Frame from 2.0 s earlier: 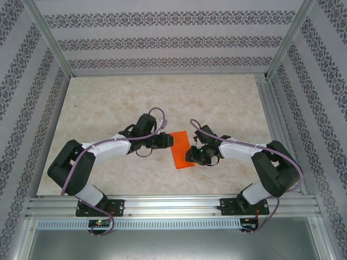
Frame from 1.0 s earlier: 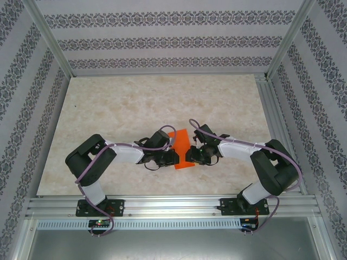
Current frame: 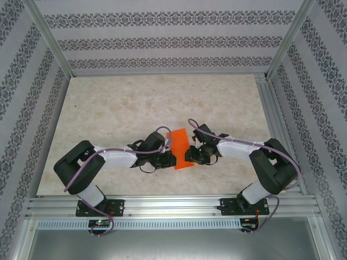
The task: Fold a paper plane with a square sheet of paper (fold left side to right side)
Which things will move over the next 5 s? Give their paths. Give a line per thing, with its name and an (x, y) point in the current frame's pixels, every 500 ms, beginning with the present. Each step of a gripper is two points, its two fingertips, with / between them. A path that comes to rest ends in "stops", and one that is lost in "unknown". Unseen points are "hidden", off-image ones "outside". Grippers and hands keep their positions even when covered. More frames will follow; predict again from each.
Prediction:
robot's left gripper: (175, 165)/(177, 164) (178, 168)/(179, 168) (175, 170)/(176, 170) (180, 157)/(181, 157) (178, 163)/(179, 163) (178, 163)/(179, 163) (178, 163)/(179, 163) (173, 156)/(174, 155) (167, 145)/(168, 145) (176, 153)/(177, 152) (178, 150)/(178, 150)
robot's right gripper: (186, 161)/(191, 162) (186, 161)/(191, 162) (186, 161)/(191, 162) (186, 161)/(191, 162) (186, 161)/(191, 162) (188, 155)/(192, 155) (187, 163)/(191, 164) stops

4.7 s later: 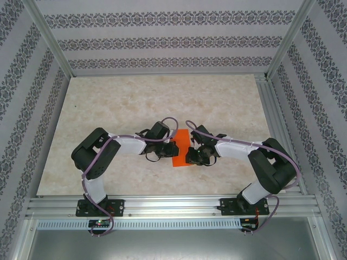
robot's left gripper: (177, 154)/(178, 154) (177, 150)/(178, 149) (172, 147)/(173, 147) (163, 139)/(164, 139) (170, 141)/(171, 140) (171, 137)/(172, 137) (168, 132)/(169, 131) (161, 124)/(164, 123) (160, 137)/(164, 136) (166, 144)/(170, 144) (166, 144)/(171, 143)
robot's right gripper: (187, 163)/(190, 164) (187, 163)/(190, 164) (186, 162)/(189, 163) (186, 162)/(189, 163) (186, 162)/(189, 163) (186, 162)/(189, 163) (186, 162)/(189, 163) (185, 160)/(191, 161) (189, 145)/(198, 146) (188, 157)/(196, 159) (188, 159)/(194, 161)

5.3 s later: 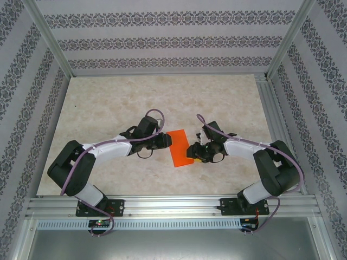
robot's left gripper: (166, 143)/(171, 142) (167, 142)/(172, 142) (176, 157)/(183, 160) (182, 159)/(191, 164) (186, 157)/(196, 163) (187, 158)/(191, 160) (188, 159)/(188, 159) (183, 157)/(183, 157) (179, 153)/(180, 153) (177, 152)/(177, 152) (174, 152)/(174, 152)
robot's right gripper: (186, 157)/(192, 160) (185, 152)/(190, 154) (183, 140)/(187, 143) (185, 142)/(187, 144) (186, 144)/(187, 144) (187, 145)/(188, 146) (186, 143)/(189, 145) (198, 144)/(200, 145) (189, 160)/(190, 161) stops

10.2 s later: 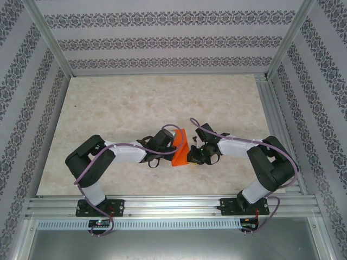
robot's left gripper: (172, 151)/(172, 151) (172, 151)/(173, 151) (172, 151)/(173, 151) (172, 150)/(172, 151) (171, 150)/(172, 150) (171, 150)/(172, 150) (167, 146)/(171, 147) (172, 157)/(175, 157) (178, 157)/(181, 157) (175, 160)/(177, 160) (175, 161)/(176, 161)
robot's right gripper: (188, 162)/(189, 163) (188, 155)/(191, 156) (179, 150)/(181, 151) stops

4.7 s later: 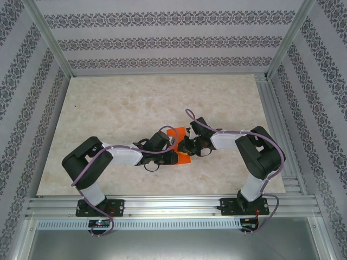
robot's left gripper: (175, 160)/(177, 160) (174, 161)/(176, 161) (174, 161)/(175, 161) (174, 161)/(175, 161) (173, 161)/(174, 161) (165, 167)/(166, 167) (172, 160)/(173, 160) stops
robot's right gripper: (178, 151)/(180, 152) (178, 151)/(180, 152) (185, 144)/(187, 145) (180, 142)/(182, 143) (177, 150)/(179, 151) (177, 150)/(179, 151) (177, 150)/(179, 151) (177, 150)/(179, 150) (176, 157)/(176, 157) (175, 159)/(175, 159) (174, 159)/(174, 159)

